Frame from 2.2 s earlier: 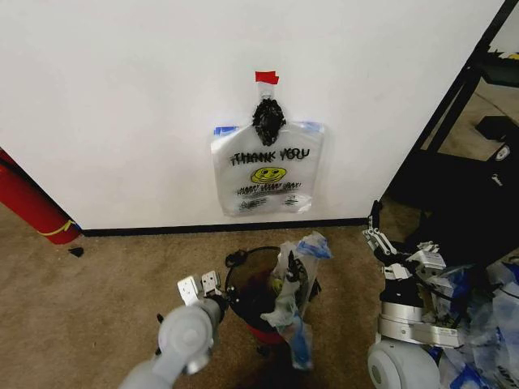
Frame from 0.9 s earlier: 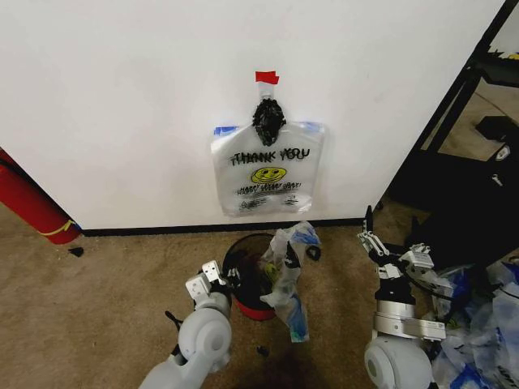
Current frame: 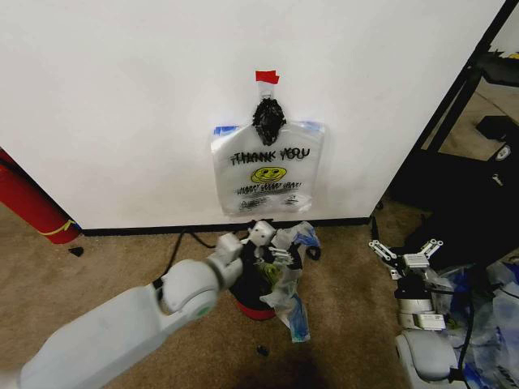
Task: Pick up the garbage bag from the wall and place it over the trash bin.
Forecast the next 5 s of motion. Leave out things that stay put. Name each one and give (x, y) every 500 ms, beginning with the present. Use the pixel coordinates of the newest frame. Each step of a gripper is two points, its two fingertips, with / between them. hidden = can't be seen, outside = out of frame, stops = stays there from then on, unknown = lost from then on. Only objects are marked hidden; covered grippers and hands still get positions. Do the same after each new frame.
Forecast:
red trash bin with black rim: (260, 276) (260, 276) (260, 276) (260, 276) (260, 276) (260, 276) (260, 276) (260, 276) (261, 276) (268, 272) (281, 273)
robot's left gripper: (273, 222)/(299, 243) (273, 227)/(298, 249) (272, 237)/(288, 248) (260, 236)/(261, 237) (245, 241)/(245, 241) (244, 240)/(244, 240) (254, 238)/(254, 238) (251, 239)/(251, 239) (251, 238)/(251, 239) (250, 234)/(250, 234) (240, 236)/(240, 236)
robot's right gripper: (418, 216)/(376, 220) (413, 219)/(372, 222) (396, 223)/(358, 227) (363, 235)/(330, 244) (334, 246)/(309, 253) (311, 248)/(290, 254) (304, 257)/(284, 260) (296, 258)/(280, 258) (294, 258)/(288, 258) (300, 253)/(300, 252) (313, 254)/(313, 254)

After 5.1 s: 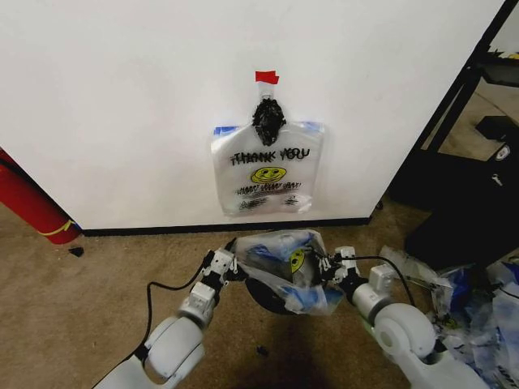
translucent smiley garbage bag: (286, 269) (291, 264) (289, 262) (289, 262) (289, 266) (289, 269) (290, 269) (295, 266) (301, 252) (307, 240) (297, 238)
red trash bin with black rim: (283, 273) (292, 274) (294, 269) (291, 268) (289, 273) (288, 279) (289, 282) (292, 276) (297, 258) (303, 244) (295, 244)
robot's left gripper: (236, 238)/(236, 238) (222, 242)/(231, 246) (236, 236)/(260, 256) (234, 235)/(260, 259) (244, 227)/(274, 253) (248, 215)/(280, 239) (250, 212)/(263, 219) (241, 231)/(241, 231) (240, 232)/(245, 235) (224, 226)/(245, 237) (280, 273)/(307, 277)
robot's right gripper: (314, 251)/(314, 251) (322, 239)/(322, 239) (319, 237)/(319, 237) (317, 233)/(316, 233) (308, 238)/(308, 239) (307, 244)/(306, 244) (309, 247)/(308, 248) (316, 245)/(315, 245) (323, 233)/(323, 233) (339, 226)/(339, 226) (330, 224)/(330, 225)

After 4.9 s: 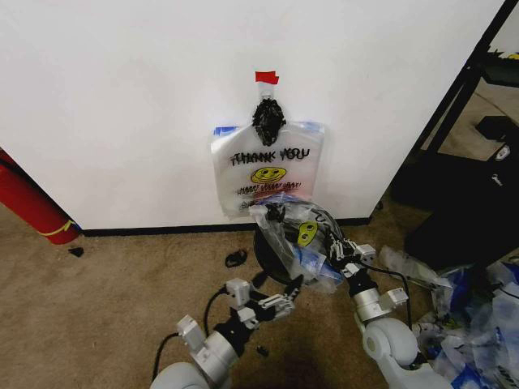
translucent smiley garbage bag: (298, 238) (294, 238) (289, 237) (294, 234) (299, 232) (304, 236) (309, 239) (305, 240) (301, 241) (302, 241) (306, 239)
red trash bin with black rim: (296, 243) (293, 246) (289, 245) (294, 240) (299, 236) (306, 238) (312, 240) (310, 242) (306, 244) (307, 241) (311, 238)
robot's left gripper: (268, 268)/(297, 276) (303, 274)/(323, 267) (306, 263)/(320, 258) (308, 259)/(312, 258) (288, 266)/(288, 266) (270, 269)/(270, 269) (256, 274)/(256, 274) (250, 278)/(250, 278) (245, 281)/(245, 281) (246, 281)/(248, 281) (235, 290)/(251, 300)
robot's right gripper: (331, 225)/(330, 225) (326, 225)/(325, 225) (323, 224)/(322, 224) (323, 223)/(322, 223) (337, 218)/(337, 218) (344, 222)/(344, 222) (350, 236)/(349, 236) (345, 240)/(345, 240) (341, 241)/(341, 241) (338, 238)/(337, 238) (347, 226)/(347, 226)

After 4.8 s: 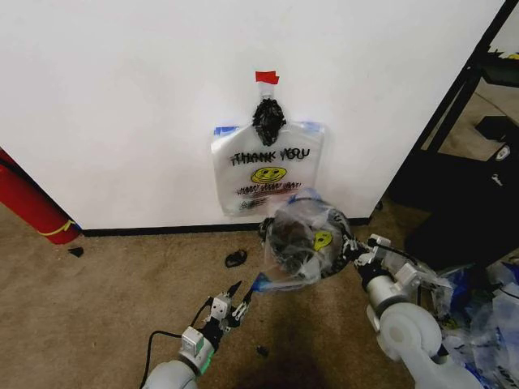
translucent smiley garbage bag: (303, 241) (309, 236) (297, 257) (292, 259) (287, 262) (283, 268) (277, 270) (270, 264) (262, 257) (252, 255) (239, 261)
red trash bin with black rim: (309, 239) (314, 236) (298, 259) (293, 256) (290, 257) (285, 265) (278, 271) (272, 265) (266, 259) (257, 257) (244, 262)
robot's left gripper: (239, 283)/(251, 289) (228, 276)/(254, 290) (228, 222)/(259, 236) (238, 232)/(264, 239) (220, 224)/(246, 231) (209, 215)/(235, 227) (224, 226)/(247, 247) (198, 209)/(229, 217) (268, 248)/(286, 252) (255, 253)/(257, 253) (246, 251)/(246, 251)
robot's right gripper: (345, 230)/(344, 230) (348, 226)/(348, 226) (326, 232)/(326, 232) (317, 233)/(316, 233) (318, 235)/(318, 236) (308, 245)/(307, 245) (321, 239)/(320, 239) (322, 238)/(321, 238) (300, 233)/(299, 233) (289, 232)/(288, 233) (277, 235)/(277, 235)

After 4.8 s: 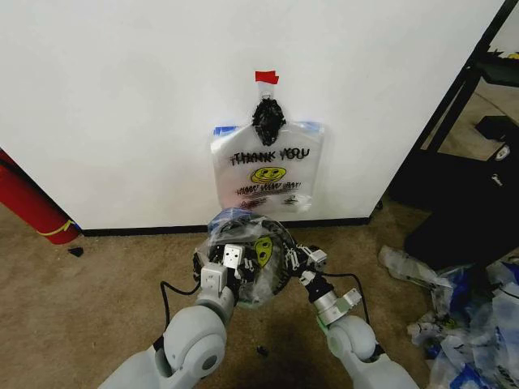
translucent smiley garbage bag: (244, 258) (232, 265) (227, 268) (227, 270) (221, 275) (218, 278) (224, 277) (229, 275) (227, 276) (222, 279) (218, 281)
red trash bin with black rim: (249, 259) (236, 267) (230, 271) (230, 272) (224, 276) (221, 280) (226, 279) (230, 273) (229, 273) (225, 275) (222, 276)
robot's left gripper: (249, 251)/(249, 251) (242, 252)/(242, 252) (225, 249)/(225, 249) (247, 252)/(248, 252) (231, 238)/(231, 238) (230, 242)/(230, 242) (230, 245)/(230, 245) (230, 271)/(231, 271) (232, 269)/(232, 269) (224, 267)/(224, 267) (226, 263)/(226, 263)
robot's right gripper: (282, 234)/(281, 234) (269, 240)/(268, 240) (265, 244)/(265, 244) (264, 245)/(264, 245) (258, 250)/(257, 250) (255, 253)/(254, 253) (259, 254)/(258, 254) (261, 248)/(261, 248) (265, 247)/(265, 247) (256, 252)/(255, 253) (255, 253)/(254, 254)

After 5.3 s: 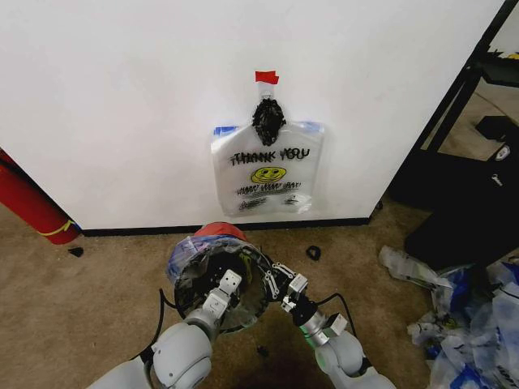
translucent smiley garbage bag: (219, 282) (217, 282) (215, 283) (212, 283) (215, 278) (215, 277) (214, 278) (241, 257) (271, 266) (285, 275) (295, 274)
red trash bin with black rim: (222, 277) (220, 277) (218, 278) (217, 278) (219, 274) (219, 274) (218, 273) (242, 259) (265, 266) (281, 274) (292, 271)
robot's left gripper: (237, 273)/(237, 273) (237, 281)/(238, 282) (217, 265)/(217, 265) (237, 275)/(237, 275) (215, 253)/(215, 253) (239, 262)/(239, 262) (225, 246)/(225, 246) (265, 267)/(267, 268) (261, 228)/(282, 247) (226, 222)/(258, 243) (225, 227)/(256, 249)
robot's right gripper: (255, 254)/(254, 254) (254, 255)/(253, 255) (253, 254)/(252, 255) (252, 254)/(252, 254) (253, 253)/(252, 253) (255, 250)/(255, 250) (249, 256)/(248, 256) (285, 236)/(285, 236) (299, 247)/(299, 247) (318, 251)/(318, 251) (327, 247)/(327, 247)

